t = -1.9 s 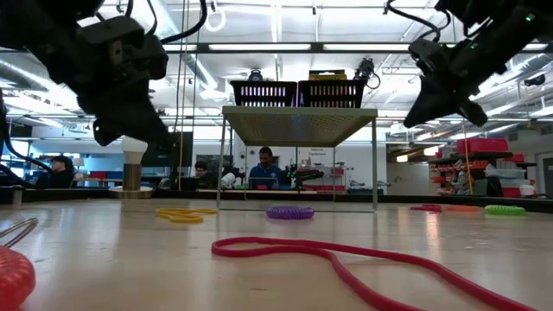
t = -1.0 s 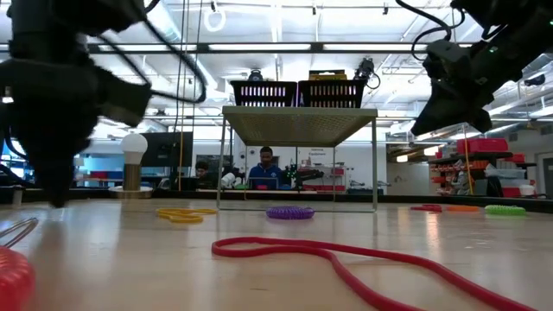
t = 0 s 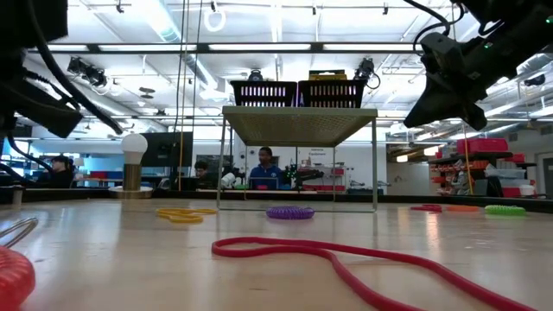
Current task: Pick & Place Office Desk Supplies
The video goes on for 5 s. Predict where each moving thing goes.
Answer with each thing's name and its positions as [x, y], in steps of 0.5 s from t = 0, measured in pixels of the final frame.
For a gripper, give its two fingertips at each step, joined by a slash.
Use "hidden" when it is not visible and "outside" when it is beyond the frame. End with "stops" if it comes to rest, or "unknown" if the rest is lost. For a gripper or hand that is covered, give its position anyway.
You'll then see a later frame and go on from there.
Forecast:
black spiral hair tie: hidden hidden hidden hidden [12, 207] [15, 206] [15, 206] [15, 206] [60, 178] [136, 131] [212, 84]
robot's left gripper: outside outside outside outside outside [79, 140]/[77, 139] [74, 156]/[72, 153] [36, 185]/[22, 181] [19, 213]/outside [89, 134]/[89, 133] [217, 54]/[218, 53]

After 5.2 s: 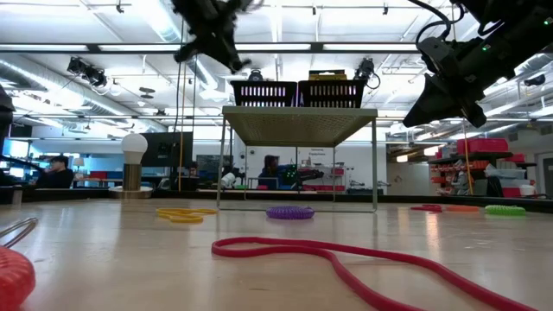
robot's left gripper: [238, 69]/[239, 68] [260, 91]/[261, 90] [256, 98]/[261, 95] [249, 98]/[257, 94] [234, 74]/[240, 70] [241, 70]/[241, 70] [234, 68]/[234, 68] [219, 88]/[219, 88] [209, 96]/[210, 95] stops
robot's right gripper: [404, 124]/[404, 125] [404, 124]/[404, 125] [404, 124]/[404, 125] [403, 124]/[404, 124] [403, 124]/[404, 124] [403, 123]/[404, 124] [403, 123]/[403, 124] [403, 104]/[404, 104] [453, 138]/[454, 139] [466, 177]/[472, 179] [444, 168]/[465, 175]

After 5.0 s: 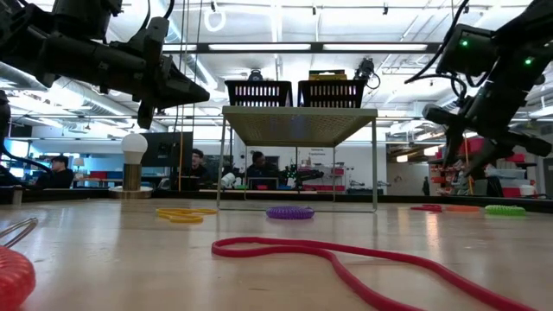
orange spiral hair tie: [463, 208] [463, 208] [463, 208] [463, 208] [463, 208] [464, 208] [464, 208] [465, 208] [428, 141] [391, 73] [322, 65]
robot's right gripper: [444, 168]/[465, 175] [445, 189]/[468, 195] [447, 190]/[471, 196] [431, 183]/[457, 192] [439, 203]/[464, 207] [447, 205]/[456, 206] [445, 201]/[453, 203] [447, 208]/[453, 209] [453, 176]/[454, 176] [395, 53]/[395, 54] [317, 48]/[317, 48]

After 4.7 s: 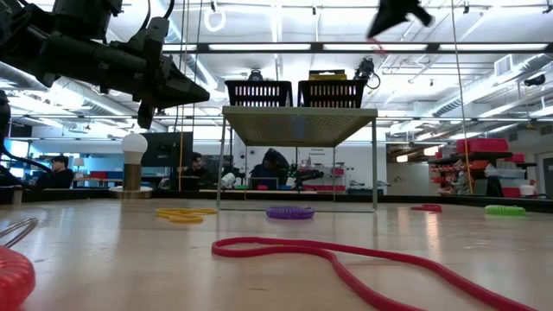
orange spiral hair tie: [377, 46] [303, 72] hidden hidden hidden hidden hidden hidden hidden hidden hidden
robot's left gripper: [209, 97]/[209, 95] [209, 97]/[209, 95] [209, 97]/[209, 95] [209, 97]/[209, 95] [209, 97]/[209, 95] [209, 97]/[209, 95] [209, 94]/[210, 93] [214, 74]/[214, 73] outside outside [1, 45]/outside
robot's right gripper: [370, 37]/[371, 37] [297, 79]/[297, 79] [285, 107]/[289, 108] [301, 64]/[306, 68] [316, 29]/[316, 30] [358, 3]/[358, 4] [372, 1]/[372, 2] [386, 2]/[386, 3] [387, 3]/[387, 4] [388, 7]/[388, 8] [388, 9]/[388, 10]

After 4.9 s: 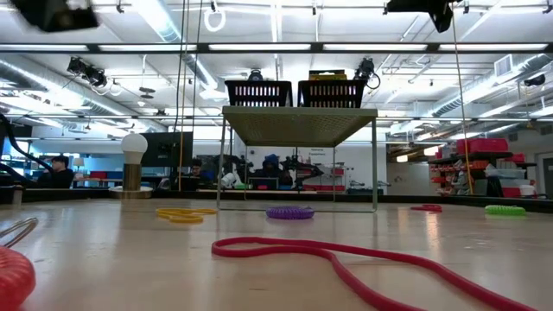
dark red elastic band: hidden hidden hidden hidden [78, 45] [171, 32] [250, 43] [277, 73] hidden hidden hidden
robot's left gripper: [45, 20]/outside outside outside outside outside outside [250, 5]/[250, 5] [281, 59]/[281, 58] [289, 80]/[289, 80] [292, 99]/[292, 99] [279, 109]/[284, 107]
robot's right gripper: [388, 9]/[388, 9] [389, 12]/[389, 13] [391, 17]/[391, 18] [390, 20]/[390, 20] stops

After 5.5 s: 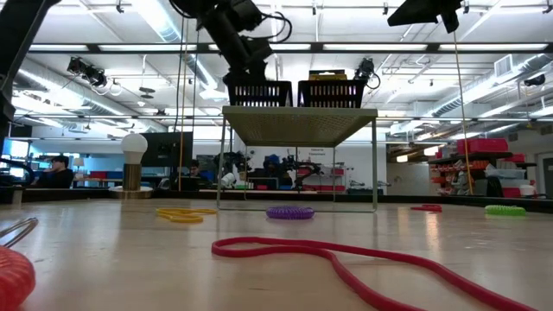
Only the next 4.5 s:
yellow elastic band: [184, 214] [184, 214] [184, 214] [184, 214] [184, 214] [184, 214] [184, 214] [169, 214] [142, 143] [185, 71]
robot's left gripper: [262, 98]/[269, 96] [263, 59]/[263, 58] [218, 75]/[218, 75] [200, 91]/[200, 91] [210, 78]/[210, 77] [189, 117]/[189, 115] [166, 195]/[177, 190] [149, 216]/[155, 216] [141, 101]/[141, 101] [197, 17]/[197, 17]
robot's right gripper: [388, 23]/[388, 23] [389, 25]/[389, 26] [389, 26]/[389, 27] [377, 29]/[377, 30] [386, 37]/[387, 38] [403, 33]/[403, 34] [398, 31]/[398, 32] [396, 29]/[396, 30] [388, 32]/[389, 32] [379, 40]/[379, 41]

